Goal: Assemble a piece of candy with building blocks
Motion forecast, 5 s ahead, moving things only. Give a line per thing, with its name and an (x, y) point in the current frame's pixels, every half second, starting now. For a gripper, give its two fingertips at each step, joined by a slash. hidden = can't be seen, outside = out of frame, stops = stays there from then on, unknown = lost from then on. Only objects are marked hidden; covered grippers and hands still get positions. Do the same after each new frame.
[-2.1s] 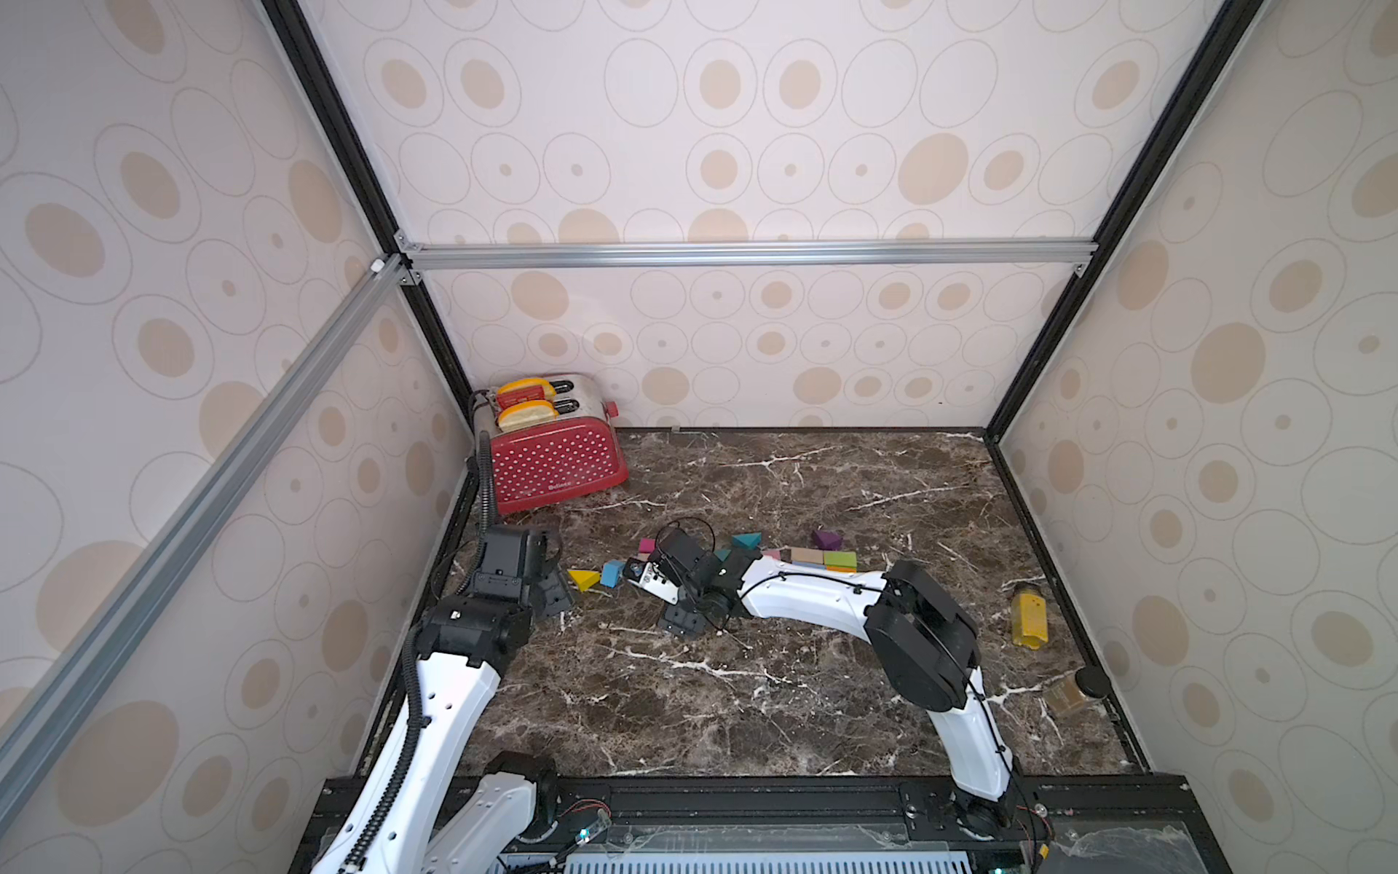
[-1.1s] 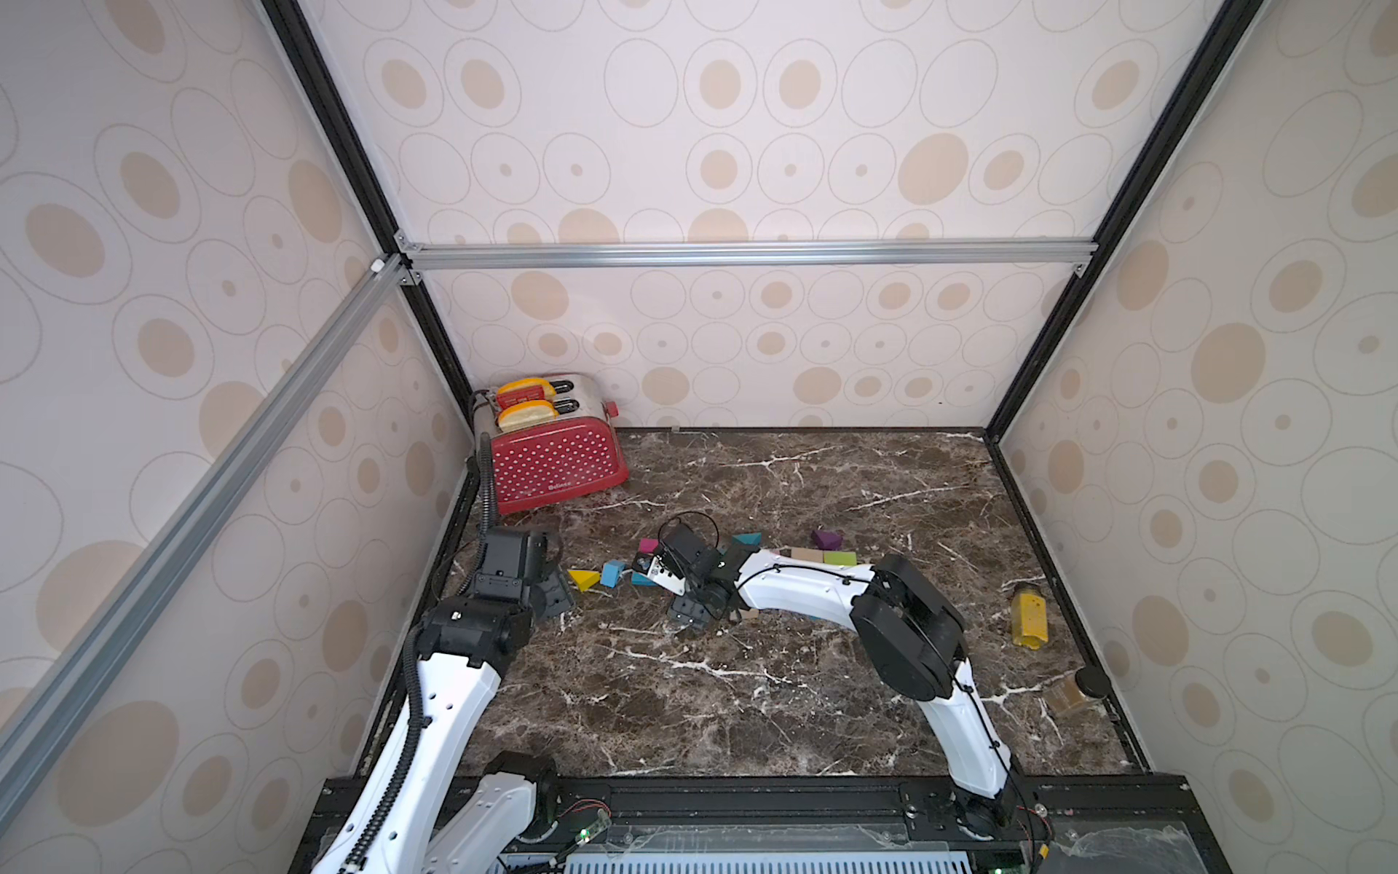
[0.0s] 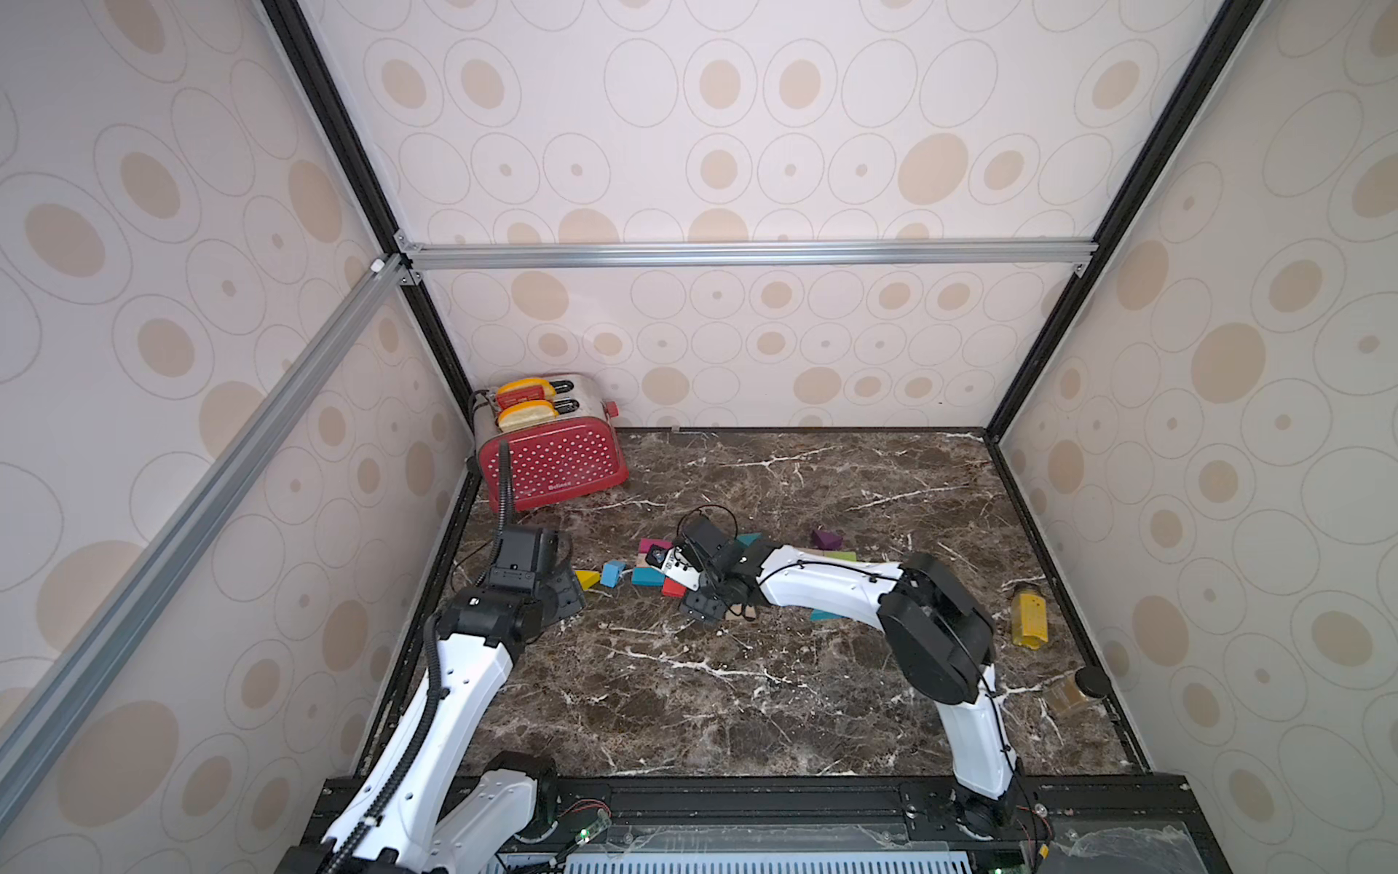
robot's left gripper: (535, 607)/(573, 587) (577, 592)/(609, 579) (565, 592)/(598, 563) (584, 592)/(600, 557) (586, 596)/(597, 566) (584, 598)/(594, 574) (581, 589)/(590, 567) (582, 584)/(588, 571) (593, 555)/(598, 542) (655, 524)/(661, 512) (671, 523)/(677, 511)
robot's right gripper: (688, 603)/(709, 567) (711, 612)/(737, 575) (723, 620)/(749, 583) (726, 624)/(751, 587) (725, 624)/(751, 588) (726, 625)/(751, 588) (725, 625)/(751, 588) (726, 626)/(751, 589) (737, 620)/(766, 584) (773, 610)/(807, 577) (777, 619)/(811, 587)

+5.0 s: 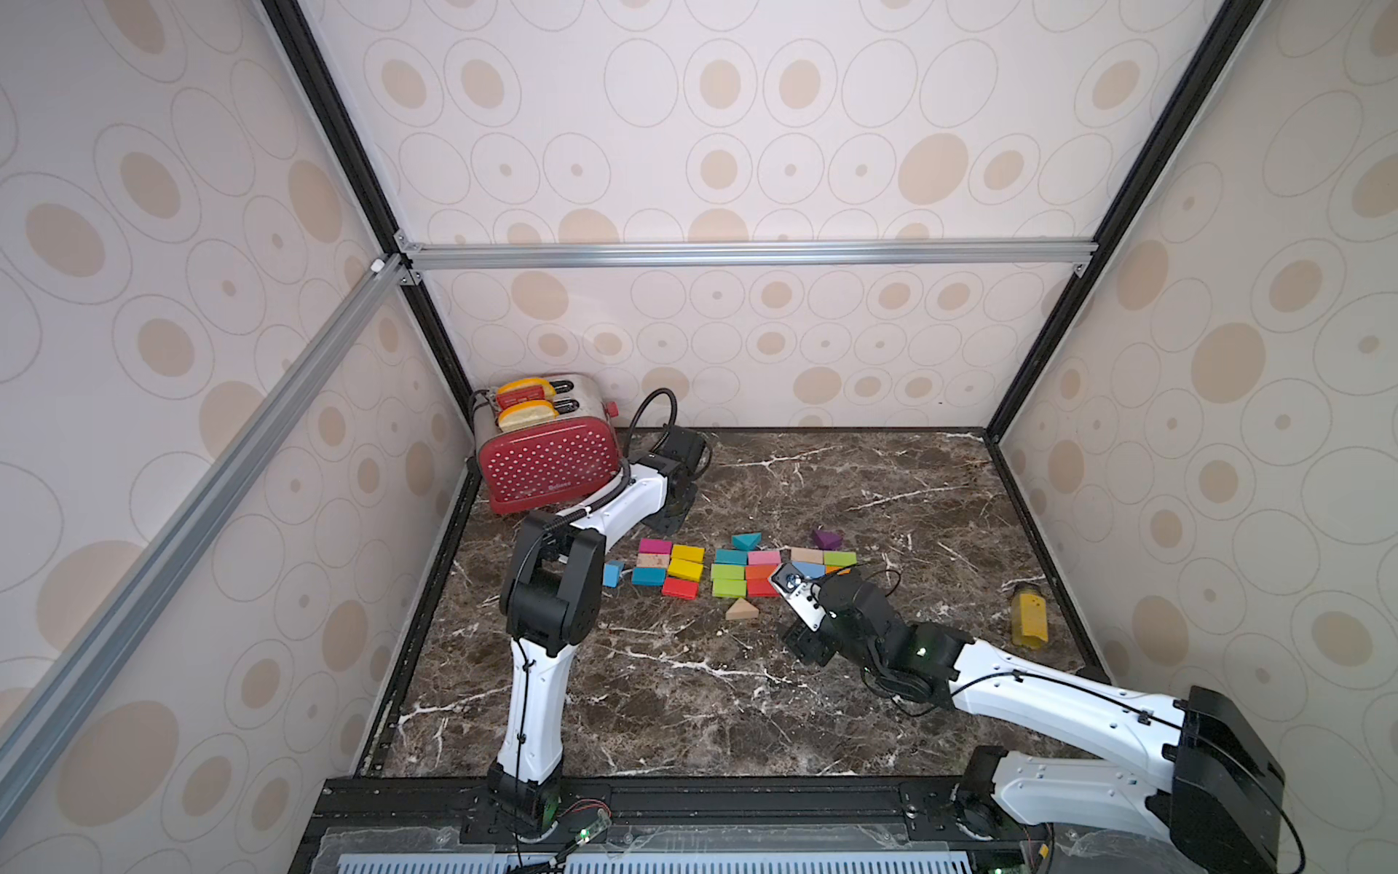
robot's left gripper: (671, 523)/(677, 511) (675, 530)/(680, 519) (680, 532)/(685, 520) (677, 539)/(683, 526) (675, 540)/(682, 524) (652, 508)/(662, 489) (467, 572)/(488, 541) (443, 624)/(480, 589) stops
robot's right gripper: (777, 619)/(811, 587) (776, 620)/(809, 588) (776, 621)/(809, 589) (774, 623)/(807, 591) (773, 626)/(806, 594) (771, 629)/(803, 596) (656, 573)/(689, 546) (595, 560)/(632, 551) (590, 574)/(624, 571) (587, 578)/(618, 573) (590, 585)/(613, 576)

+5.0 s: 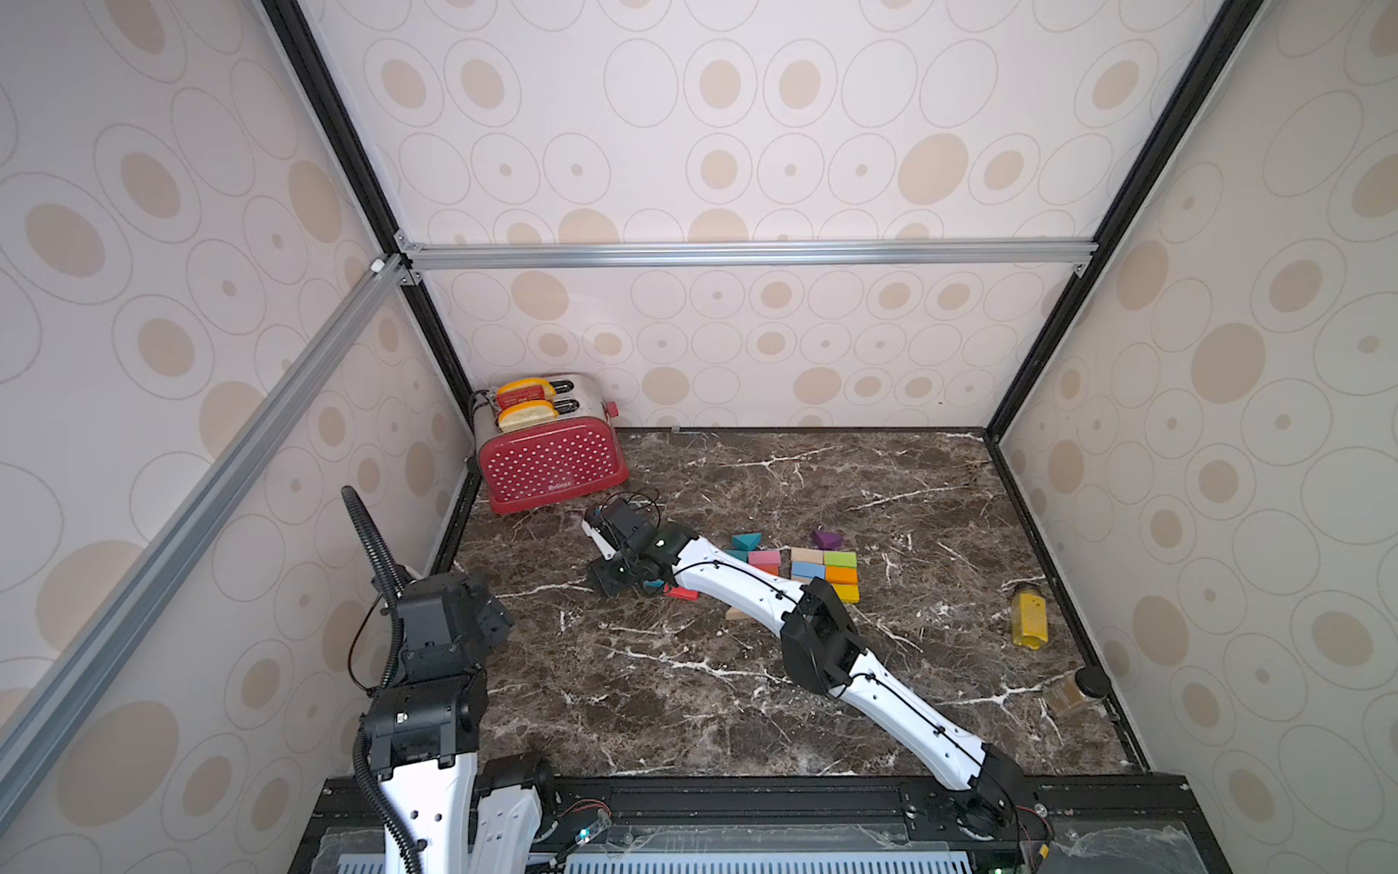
light blue triangular block: hidden hidden (627, 642) (641, 647) (654, 649) (655, 647) (655, 647) (655, 647) (659, 648) (684, 655) (723, 668)
robot's left gripper: (443, 634)/(483, 596) (443, 634)/(484, 596) (443, 634)/(484, 595) (480, 617)/(520, 586) (509, 607)/(549, 580) (520, 604)/(560, 580) (605, 650)/(644, 641) (637, 658)/(671, 653) (654, 643)/(668, 641) (704, 646)/(716, 644) (725, 657)/(736, 655)
robot's right gripper: (590, 584)/(613, 575) (595, 586)/(609, 578) (609, 627)/(621, 619) (646, 668)/(659, 665) (658, 648)/(672, 651) (668, 641)/(687, 643) (735, 627)/(758, 619) (757, 648)/(780, 639) (761, 651)/(785, 642) (764, 660)/(789, 639) (742, 701)/(762, 650)

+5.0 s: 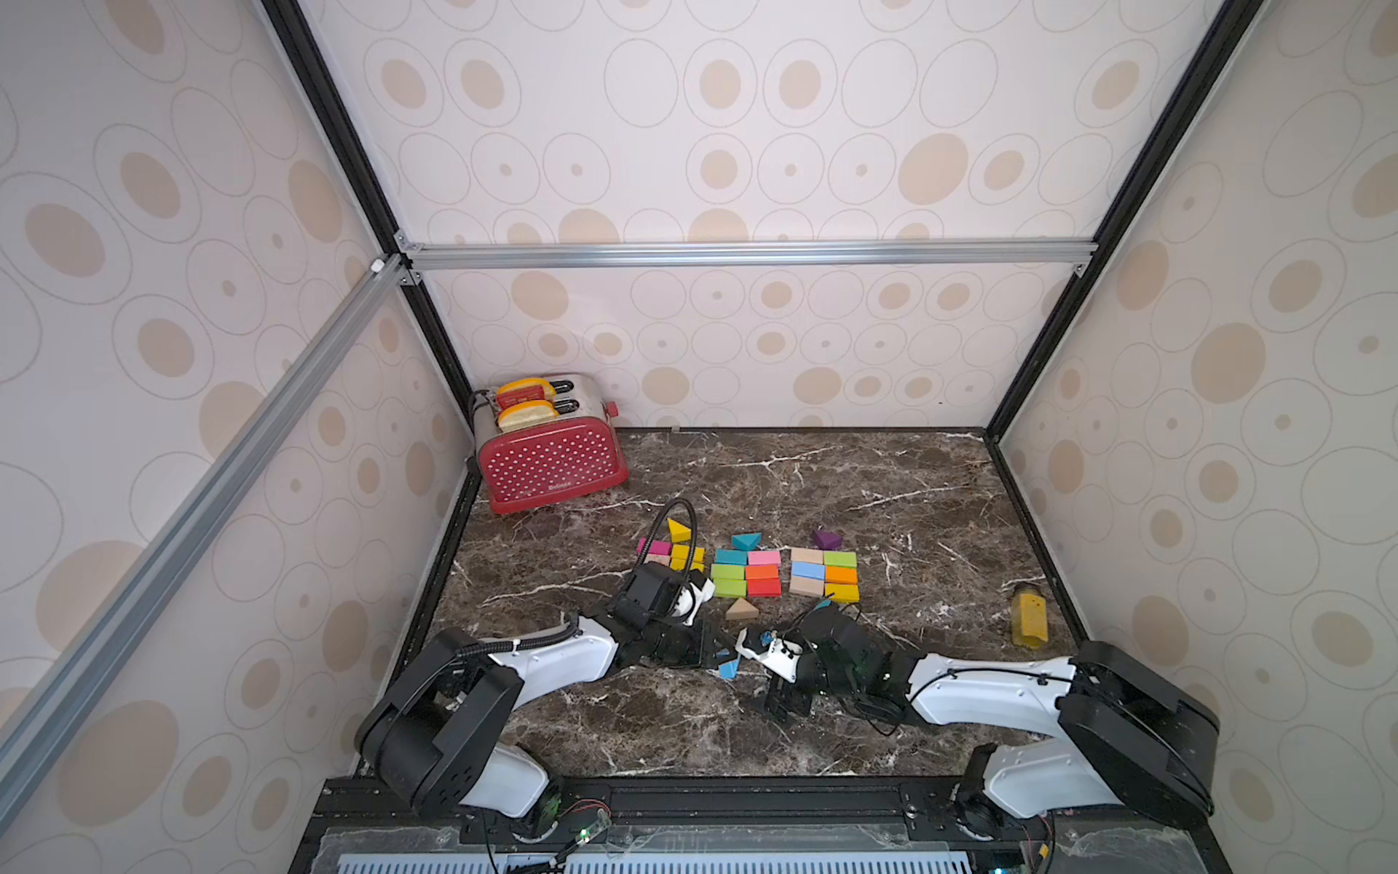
light blue triangular block: (725, 669) (736, 664) (736, 664) (736, 664) hidden hidden hidden hidden hidden hidden (655, 605)
robot's left gripper: (726, 658)/(736, 656) (733, 655)/(743, 652) (734, 656)/(743, 654) (732, 659)/(745, 655) (614, 611)/(664, 593) (493, 617)/(559, 592) stops
robot's right gripper: (741, 699)/(761, 649) (729, 684)/(749, 637) (727, 679)/(741, 645) (728, 678)/(740, 651) (703, 664)/(721, 642) (655, 621)/(683, 614) (651, 613)/(680, 613) (643, 605)/(671, 610) (643, 607)/(676, 615) (640, 614)/(676, 620) (655, 638)/(688, 610)

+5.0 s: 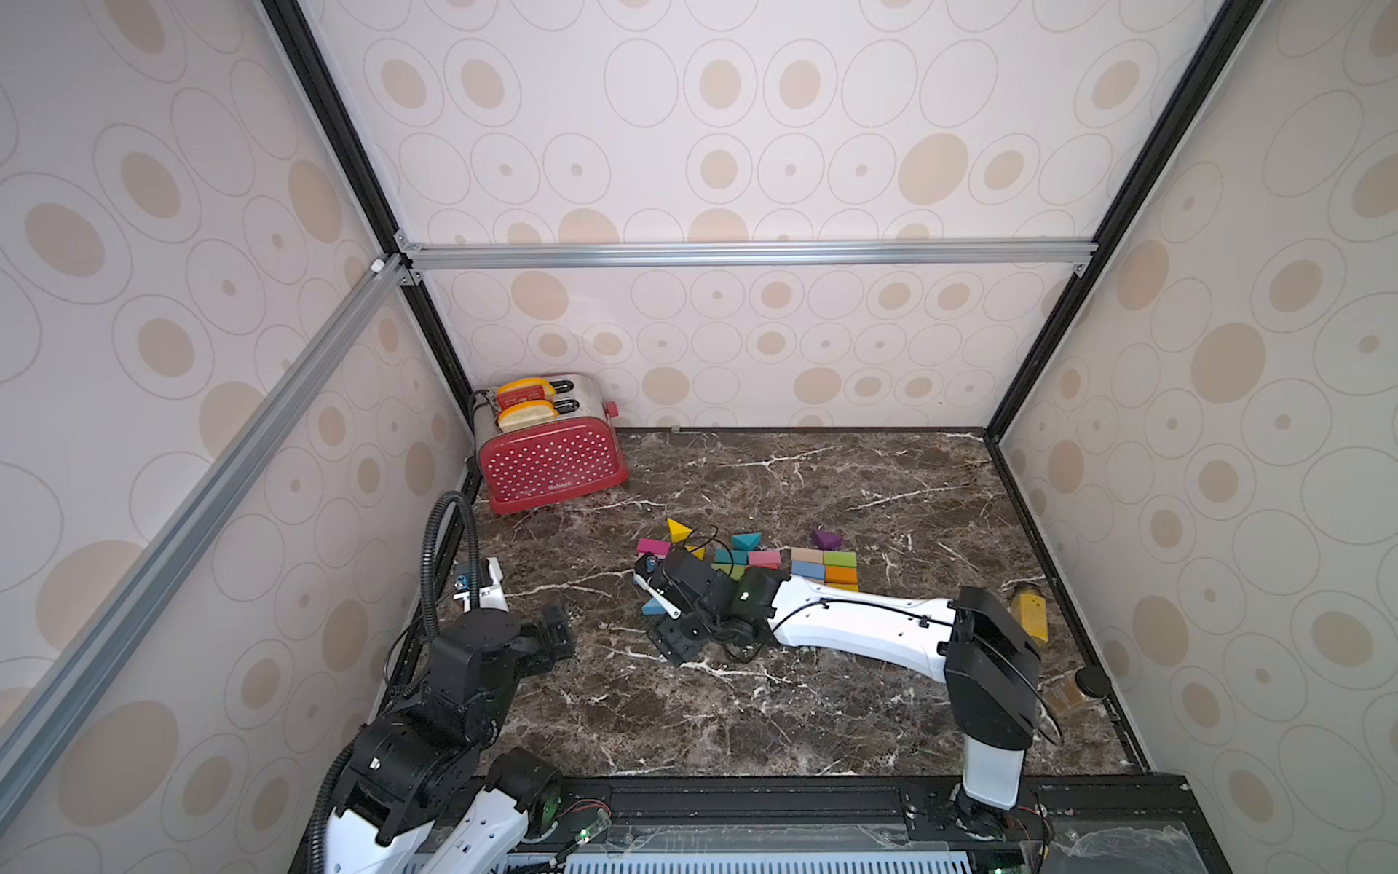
robot's left gripper: (496, 616)/(563, 598) (492, 617)/(559, 598) (493, 617)/(560, 598) (497, 617)/(563, 599) (498, 617)/(564, 599) (500, 617)/(566, 600) (500, 617)/(566, 599) (513, 613)/(577, 598) (540, 611)/(601, 599) stops
robot's right gripper: (655, 638)/(688, 610) (663, 611)/(675, 577) (657, 615)/(667, 583) (653, 615)/(662, 589) (655, 611)/(661, 593) (658, 607)/(666, 588) (655, 602)/(666, 578) (693, 577)/(703, 560) (705, 592)/(705, 591) (706, 597)/(706, 597) (706, 606)/(706, 606)

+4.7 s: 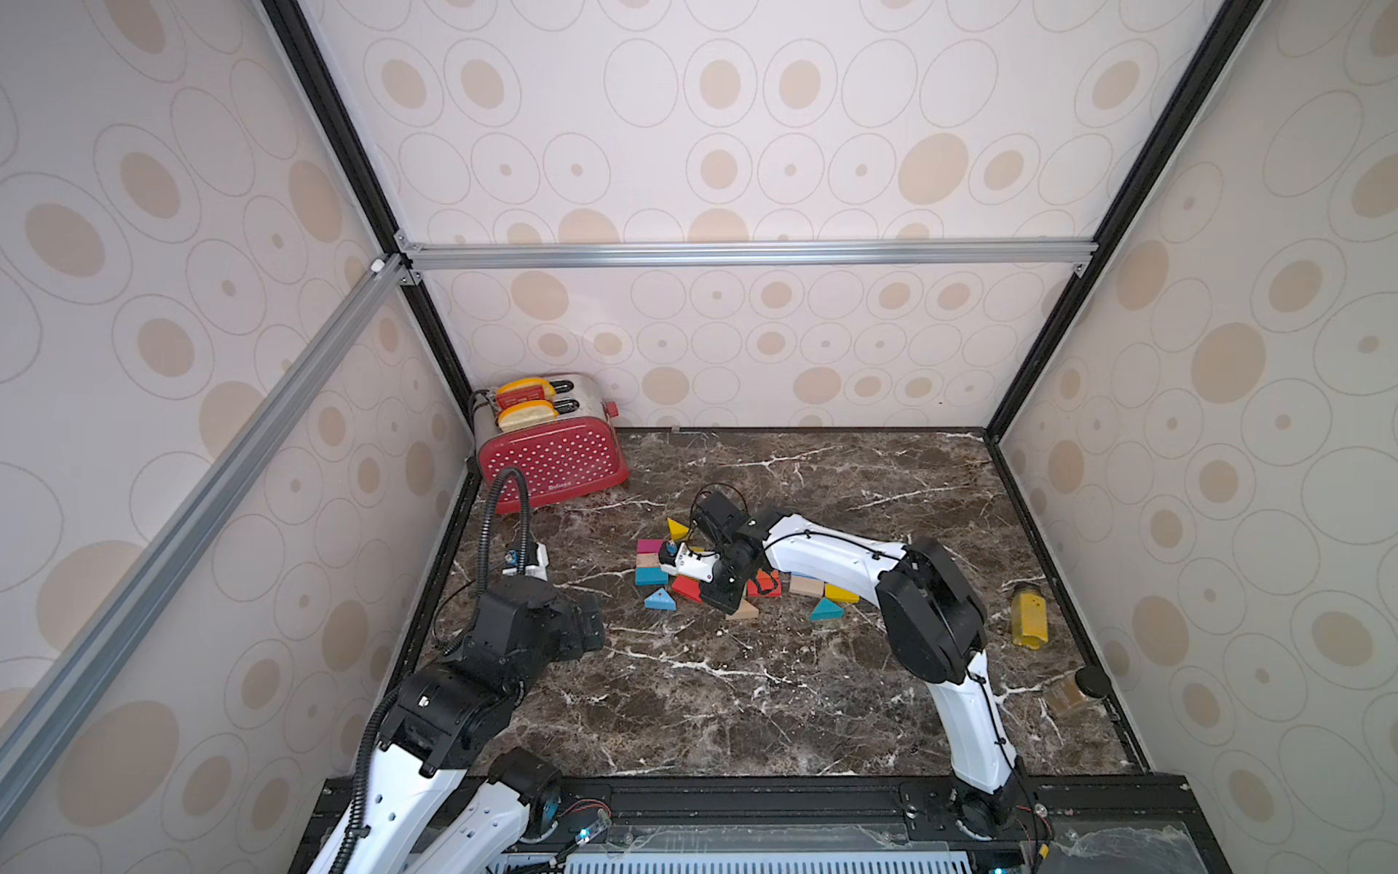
robot's left gripper: (537, 611)/(600, 598) (537, 611)/(600, 599) (537, 611)/(600, 599) (528, 588)/(590, 572) (503, 590)/(560, 577) (526, 566)/(579, 561) (523, 545)/(576, 539) stops
robot's right gripper: (707, 601)/(707, 601) (706, 603)/(706, 603) (702, 600)/(702, 600) (726, 583)/(736, 570) (910, 566)/(962, 562) (937, 562)/(988, 569) (930, 542)/(986, 549) stops

